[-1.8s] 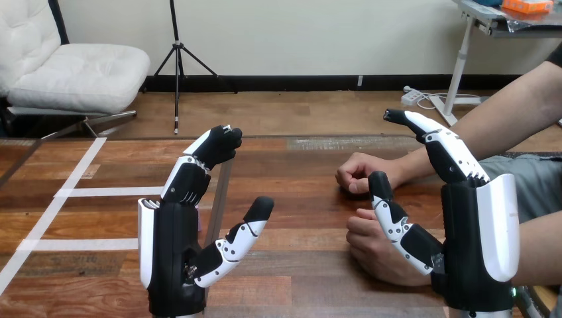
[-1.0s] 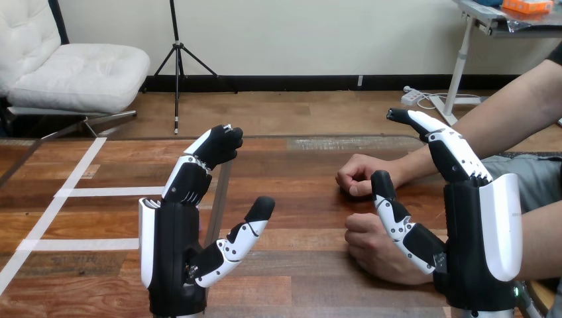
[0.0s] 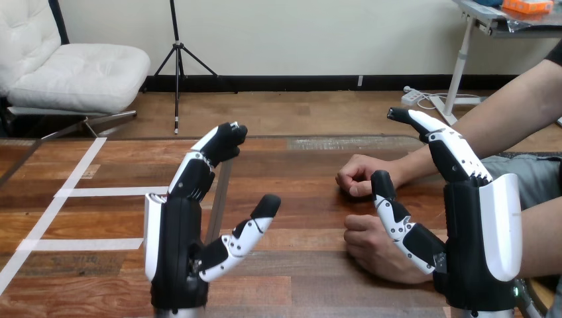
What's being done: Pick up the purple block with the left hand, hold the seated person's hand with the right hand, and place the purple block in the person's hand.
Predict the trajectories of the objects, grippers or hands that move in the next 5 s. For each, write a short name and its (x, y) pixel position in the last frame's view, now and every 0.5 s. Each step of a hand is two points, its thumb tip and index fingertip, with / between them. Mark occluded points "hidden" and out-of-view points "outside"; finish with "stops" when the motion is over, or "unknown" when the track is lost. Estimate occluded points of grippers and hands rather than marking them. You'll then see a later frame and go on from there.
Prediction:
left robot hand: (275, 199)/(243, 128) (262, 191)/(228, 114) (216, 174)/(184, 106) (206, 166)/(180, 96) (197, 157)/(175, 85) (205, 171)/(182, 101) (216, 191)/(195, 124) (222, 203)/(202, 139) (221, 206)/(200, 145) (221, 208)/(198, 149) (221, 211)/(196, 151)
right robot hand: (379, 174)/(388, 113) (379, 174)/(388, 113) (378, 174)/(388, 112) (381, 174)/(391, 113) (383, 175)/(393, 113) (387, 179)/(399, 119) (389, 179)/(401, 119) stops

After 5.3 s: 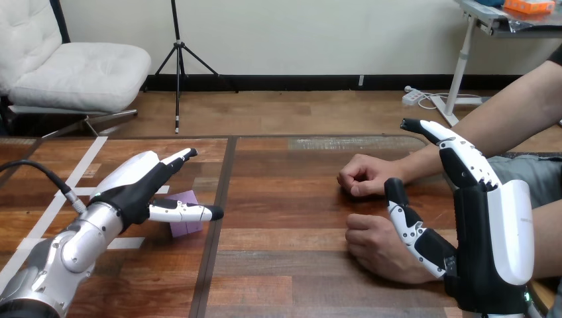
left robot hand: (221, 213)/(196, 152) (221, 217)/(196, 155) (222, 226)/(198, 163) (224, 230)/(201, 168) (224, 229)/(201, 169) (223, 227)/(202, 171) (220, 228)/(200, 179) (213, 230)/(196, 186) (208, 234)/(192, 188) (206, 238)/(189, 188) (204, 242)/(186, 188)
right robot hand: (393, 181)/(402, 124) (389, 182)/(399, 126) (387, 184)/(395, 128) (387, 184)/(395, 128) (388, 184)/(395, 130) (388, 185)/(395, 130) (388, 184)/(395, 128) (388, 185)/(396, 129) (388, 186)/(395, 131) (387, 188)/(394, 133) (387, 190)/(392, 135)

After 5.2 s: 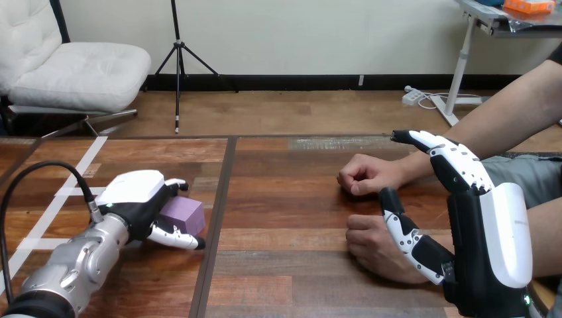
purple block: (183, 219) (187, 220) (191, 222) (194, 223) (192, 221) (195, 215) (203, 200) (211, 185) (217, 177) (222, 176) (226, 177)
left robot hand: (203, 244)/(185, 188) (206, 245)/(191, 194) (209, 245)/(197, 200) (210, 245)/(200, 203) (208, 244)/(198, 203) (210, 237)/(199, 196) (219, 217)/(202, 180) (228, 198)/(206, 164) (234, 188)/(209, 156) (238, 187)/(213, 155) (242, 190)/(217, 157)
right robot hand: (386, 191)/(392, 135) (387, 190)/(392, 135) (388, 190)/(393, 135) (389, 190)/(394, 135) (390, 189)/(395, 135) (391, 189)/(395, 135) (391, 189)/(395, 136) (391, 190)/(395, 136) (392, 189)/(398, 134) (391, 198)/(399, 137) (394, 229)/(402, 149)

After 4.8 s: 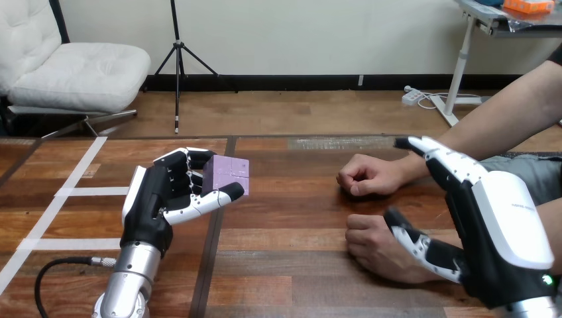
right robot hand: (390, 211)/(396, 142) (405, 250)/(412, 162) (429, 275)/(430, 185) (446, 283)/(441, 199) (452, 280)/(442, 199) (458, 277)/(444, 199) (459, 286)/(442, 213) (457, 295)/(436, 224) (453, 301)/(431, 231) (451, 303)/(431, 234) (455, 300)/(436, 235)

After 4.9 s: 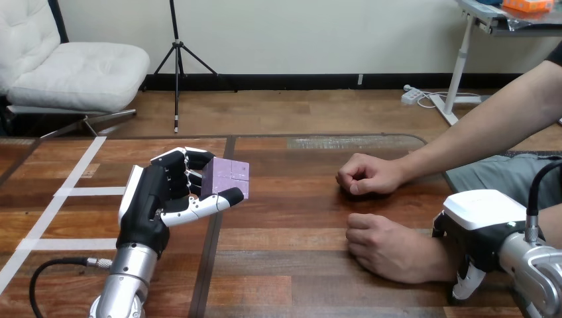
purple block: (225, 179) (225, 180) (225, 181) (226, 182) (226, 183) (227, 183) (230, 183) (234, 184) (239, 184) (250, 188) (262, 191)
left robot hand: (241, 194)/(215, 158) (241, 195)/(215, 159) (241, 196)/(215, 159) (242, 198)/(216, 161) (242, 198)/(217, 162) (242, 199)/(217, 162) (246, 199)/(221, 162) (250, 199)/(225, 163) (254, 199)/(230, 163) (264, 203)/(241, 166) (274, 207)/(253, 169)
right robot hand: (456, 300)/(436, 235) (452, 296)/(436, 234) (452, 292)/(438, 234) (451, 290)/(440, 234) (452, 289)/(441, 234) (452, 289)/(442, 234) (450, 283)/(443, 230) (449, 275)/(443, 226) (447, 268)/(443, 221) (445, 258)/(441, 211) (443, 249)/(439, 200)
human hand on the right: (358, 218)/(352, 225) (358, 217)/(352, 225) (358, 216)/(351, 224) (359, 216)/(352, 224) (360, 215)/(354, 223) (360, 215)/(354, 223) (353, 214)/(347, 224) (345, 213)/(338, 225) (337, 213)/(328, 226) (337, 200)/(316, 232) (338, 187)/(304, 238)

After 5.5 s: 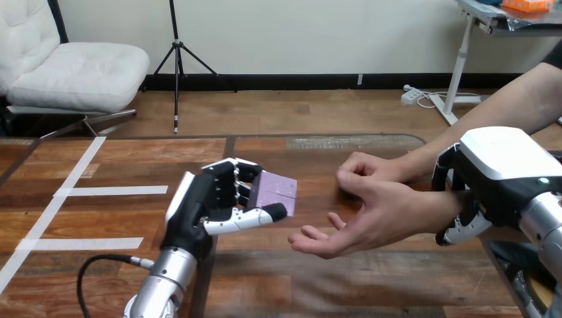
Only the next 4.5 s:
purple block: (273, 194) (288, 201) (300, 206) (313, 208) (325, 207) (329, 206) stops
left robot hand: (284, 211)/(264, 171) (298, 216)/(279, 177) (309, 221)/(293, 180) (321, 226)/(307, 184) (333, 224)/(320, 180) (338, 218)/(324, 174) (339, 214)/(324, 170) stops
right robot hand: (441, 239)/(437, 190) (440, 240)/(436, 191) (439, 240)/(436, 191) (436, 235)/(433, 185) (433, 230)/(430, 180) (430, 224)/(427, 176) (429, 219)/(425, 172) (429, 219)/(424, 172) (431, 220)/(423, 171) (434, 222)/(420, 164)
human hand on the right: (338, 175)/(292, 244) (342, 191)/(291, 246) (341, 190)/(288, 242) (338, 186)/(290, 239) (331, 178)/(293, 237) (321, 173)/(297, 233) (316, 171)/(300, 229) (317, 171)/(302, 228) stops

